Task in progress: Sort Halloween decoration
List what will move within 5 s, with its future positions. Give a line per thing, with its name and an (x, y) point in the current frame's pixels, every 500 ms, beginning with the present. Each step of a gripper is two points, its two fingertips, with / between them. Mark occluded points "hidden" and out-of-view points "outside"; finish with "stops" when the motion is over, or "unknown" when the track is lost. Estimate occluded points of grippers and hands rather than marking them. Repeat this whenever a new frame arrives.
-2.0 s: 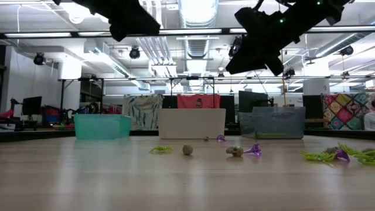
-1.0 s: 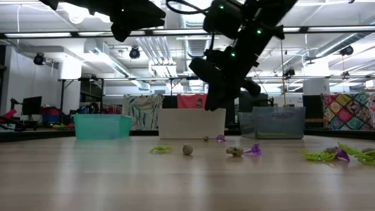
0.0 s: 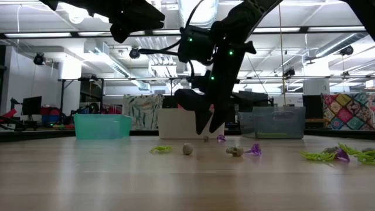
small beige skull: (206, 138) (206, 138) (205, 138) (205, 138) (202, 130) (185, 91) (198, 101) hidden hidden hidden hidden
robot's left gripper: (162, 25)/(163, 20) (162, 25)/(163, 20) (162, 25)/(163, 20) (162, 25)/(163, 20) (161, 22)/(162, 16) (161, 16)/(161, 9) (160, 19)/(160, 13) (159, 22)/(160, 17) (158, 27)/(158, 22) (154, 30)/(154, 24) (158, 30)/(157, 23)
robot's right gripper: (201, 131)/(211, 131) (201, 135)/(210, 134) (201, 140)/(209, 139) (203, 139)/(206, 139) (201, 129)/(203, 129) (186, 89)/(187, 89) (197, 98)/(199, 98) (206, 110)/(208, 110) (202, 104)/(208, 105) (202, 67)/(206, 68) (231, 42)/(231, 46)

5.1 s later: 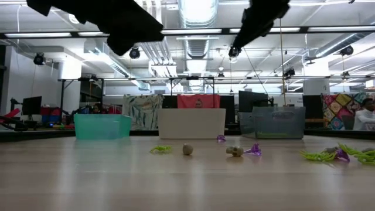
small beige skull: (187, 149) (187, 149) (187, 149) (187, 149) (187, 149) (187, 149) (189, 129) (187, 89) hidden hidden hidden
robot's left gripper: (161, 37)/(161, 30) (181, 69)/(180, 63) (199, 108)/(195, 105) (194, 142)/(190, 146) (192, 146)/(190, 149) (190, 148)/(189, 150) (194, 132)/(193, 132) (188, 79)/(187, 79) (173, 83)/(174, 83) (174, 94)/(175, 94) (182, 104)/(183, 104)
robot's right gripper: (239, 44)/(237, 48) (281, 65)/(274, 69) (282, 67)/(274, 71) (280, 67)/(273, 71) (280, 67)/(272, 71) (279, 66)/(272, 71) (279, 66)/(272, 71) (275, 66)/(269, 70) (269, 64)/(264, 68) (263, 63)/(259, 66) (262, 63)/(259, 66)

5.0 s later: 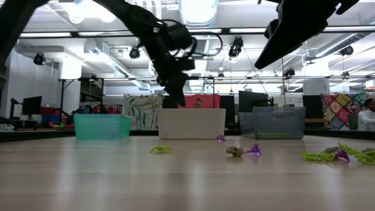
robot's left gripper: (182, 104)/(183, 104) (180, 116)/(180, 116) (181, 120)/(181, 120) (182, 118)/(181, 119) (201, 79)/(201, 76) (202, 46)/(202, 43) (198, 23)/(198, 19) (224, 4)/outside (235, 29)/(237, 24) stops
robot's right gripper: (262, 63)/(259, 66) (262, 63)/(259, 66) (262, 63)/(259, 67) (262, 63)/(259, 66) (271, 62)/(270, 70) (301, 54)/(301, 67) (326, 68)/(329, 81) outside/(362, 106) (332, 104)/(319, 106) (322, 141)/(307, 137) (320, 158)/(305, 152)

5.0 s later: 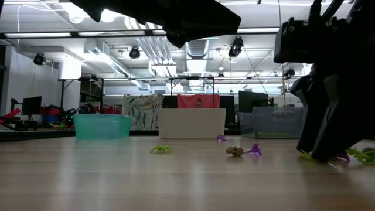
green plastic spider: (318, 156) (319, 156) (320, 156) (309, 145) (259, 98) (242, 87) (263, 110) (267, 116) (266, 131) (265, 134) (265, 134)
robot's left gripper: (235, 28)/(237, 23) (235, 28)/(237, 23) (235, 28)/(237, 23) outside outside outside outside (187, 3)/outside (178, 25)/(178, 19) (157, 57)/(157, 53) (141, 71)/(140, 68)
robot's right gripper: (320, 158)/(305, 152) (322, 169)/(311, 164) (313, 165)/(310, 164) (300, 145)/(298, 145) (243, 87)/(243, 88) (244, 89)/(245, 89) (267, 108)/(268, 108) (266, 108)/(270, 108) (265, 107)/(270, 108) (260, 82)/(264, 84) (227, 55)/(230, 60)

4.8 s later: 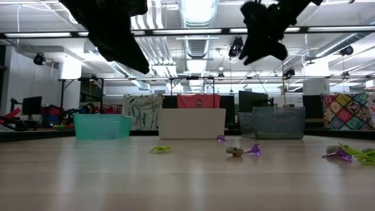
purple plastic ring: (221, 138) (221, 138) (221, 138) (221, 138) (220, 138) (219, 138) (215, 121) (189, 87) (152, 58) (127, 69) (110, 87)
robot's left gripper: (147, 70)/(146, 67) (141, 68)/(141, 67) (145, 64)/(146, 64) (144, 64)/(145, 64) (144, 64)/(145, 64) (145, 64)/(146, 64) (143, 56)/(145, 56) (138, 49)/(138, 48) outside outside outside
robot's right gripper: (240, 59)/(244, 64) (222, 78)/(226, 83) (221, 113)/(226, 113) (221, 125)/(226, 123) (221, 135)/(226, 133) (224, 148)/(226, 146) (220, 127)/(220, 126) (196, 91)/(196, 91) (152, 55)/(152, 55) (128, 72)/(128, 72) (114, 87)/(114, 87)

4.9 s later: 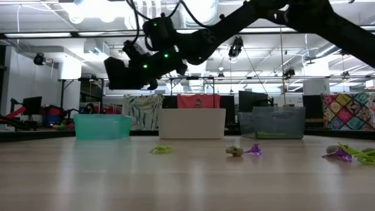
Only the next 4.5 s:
purple plastic ring: (110, 86) (112, 94) (108, 109) (103, 124) (100, 136) stops
robot's left gripper: outside outside (95, 3)/outside (9, 46)/outside outside outside outside outside outside outside
robot's right gripper: (115, 85)/(115, 85) (115, 92)/(119, 93) (138, 90)/(142, 91) (182, 73)/(183, 75) (223, 39)/(221, 45) (228, 41)/(226, 47) (227, 49)/(225, 53) (224, 47)/(223, 52) (225, 55)/(224, 59) (227, 69)/(226, 72)

